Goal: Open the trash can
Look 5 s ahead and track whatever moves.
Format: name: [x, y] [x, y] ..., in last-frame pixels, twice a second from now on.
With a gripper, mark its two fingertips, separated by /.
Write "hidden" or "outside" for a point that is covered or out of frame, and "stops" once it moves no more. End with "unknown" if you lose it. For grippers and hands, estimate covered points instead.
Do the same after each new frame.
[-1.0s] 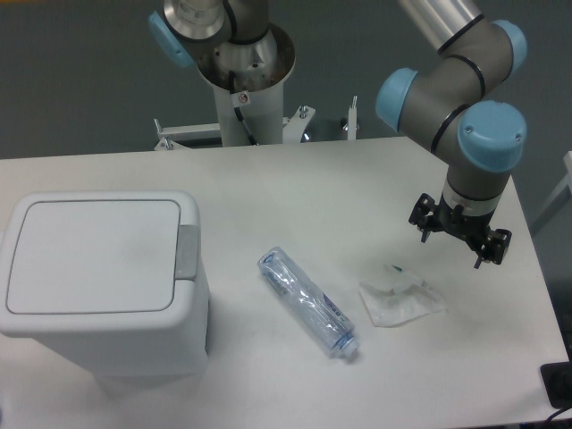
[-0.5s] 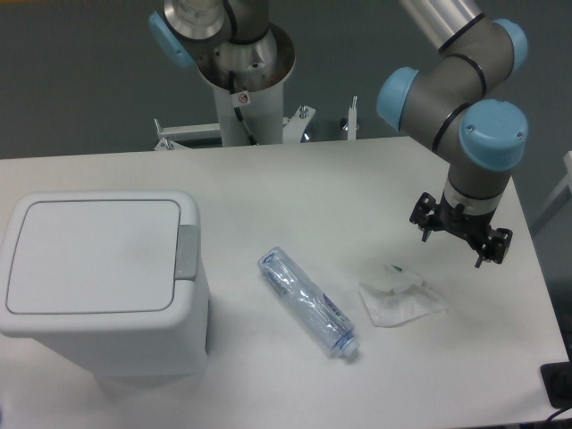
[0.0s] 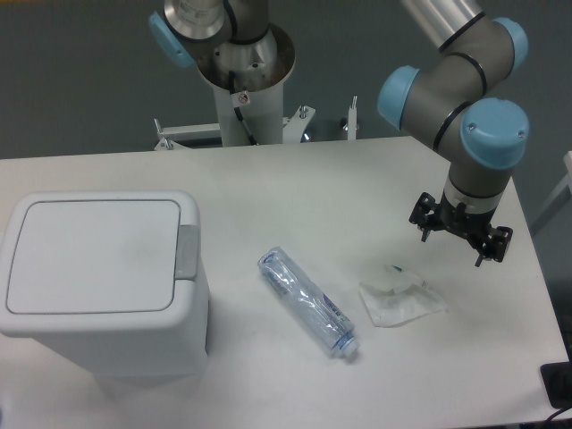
white trash can lid: [94, 256] [94, 256] [94, 256] [94, 256] [94, 256] [86, 252] [49, 238] [13, 223] [11, 226] [9, 228] [7, 231]
gripper: [478, 261]/[428, 238] [449, 272]/[395, 256] [374, 283]/[317, 271] [324, 280]/[263, 267] [283, 266]/[216, 249] [264, 276]/[199, 258] [263, 278]/[199, 261] [263, 279]/[199, 262] [315, 295]/[244, 280] [459, 276]/[398, 268] [493, 271]/[438, 251]

